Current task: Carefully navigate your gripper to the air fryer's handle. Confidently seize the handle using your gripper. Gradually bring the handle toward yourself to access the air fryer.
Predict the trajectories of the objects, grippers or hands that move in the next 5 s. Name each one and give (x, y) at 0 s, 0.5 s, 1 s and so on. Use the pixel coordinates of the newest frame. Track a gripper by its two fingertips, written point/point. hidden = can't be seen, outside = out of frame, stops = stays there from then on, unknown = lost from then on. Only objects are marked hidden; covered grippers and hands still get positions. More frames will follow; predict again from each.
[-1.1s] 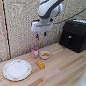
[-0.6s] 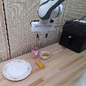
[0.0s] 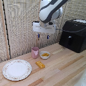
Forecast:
gripper: (48, 38)/(40, 37) (50, 39)/(43, 38) (52, 40)/(47, 38) (56, 39)/(50, 37) (59, 39)/(54, 37) (64, 39)/(58, 37) (67, 41)/(62, 38) (70, 40)/(64, 38) (72, 40)/(66, 38) (71, 42)/(66, 40) (71, 41)/(68, 41)

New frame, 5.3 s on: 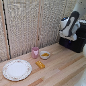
black air fryer basket with handle: (71, 41) (71, 41) (70, 42) (69, 42) (68, 43) (68, 44) (68, 44) (67, 44) (67, 44) (66, 45) (66, 46)
gripper: (71, 42)/(68, 41) (70, 42)/(68, 42) (68, 43)/(66, 42) (66, 43)/(64, 42) (65, 45)/(63, 44) (64, 45)/(62, 44) (64, 45)/(61, 44) (63, 46)/(61, 45) (62, 46)/(60, 45) (61, 47)/(58, 46) (62, 48)/(57, 46)

